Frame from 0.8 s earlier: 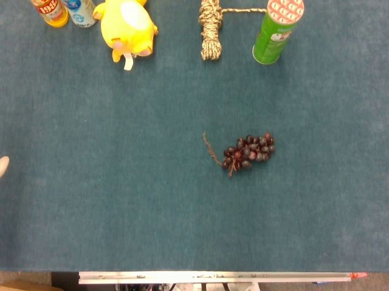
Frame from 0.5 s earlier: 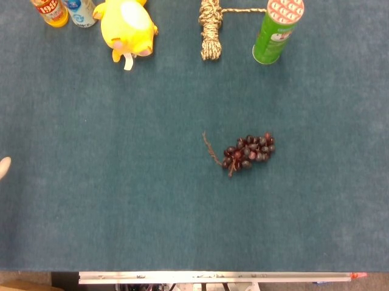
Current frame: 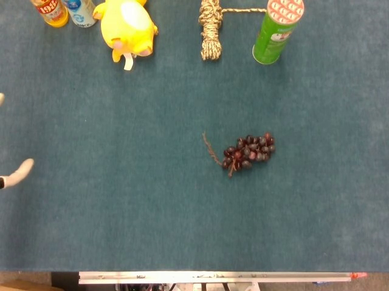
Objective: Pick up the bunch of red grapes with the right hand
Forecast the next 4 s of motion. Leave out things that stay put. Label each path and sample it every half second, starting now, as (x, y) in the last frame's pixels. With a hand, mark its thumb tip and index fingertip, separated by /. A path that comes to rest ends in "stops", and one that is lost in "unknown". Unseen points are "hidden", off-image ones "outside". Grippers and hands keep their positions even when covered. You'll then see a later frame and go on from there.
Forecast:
left robot hand: (31, 161)/(2, 96) (80, 166)/(63, 96) (114, 172)/(121, 104) (152, 181)/(159, 108) (174, 189)/(184, 112) (193, 192)/(205, 117) (209, 194)/(221, 119) (216, 193)/(227, 119) (217, 193)/(229, 119)
right robot hand: outside (361, 161)/(370, 162) (320, 170)/(329, 171) (287, 176)/(295, 177) (258, 176)/(266, 176) (244, 177)/(252, 177) (235, 178)/(242, 177) stops

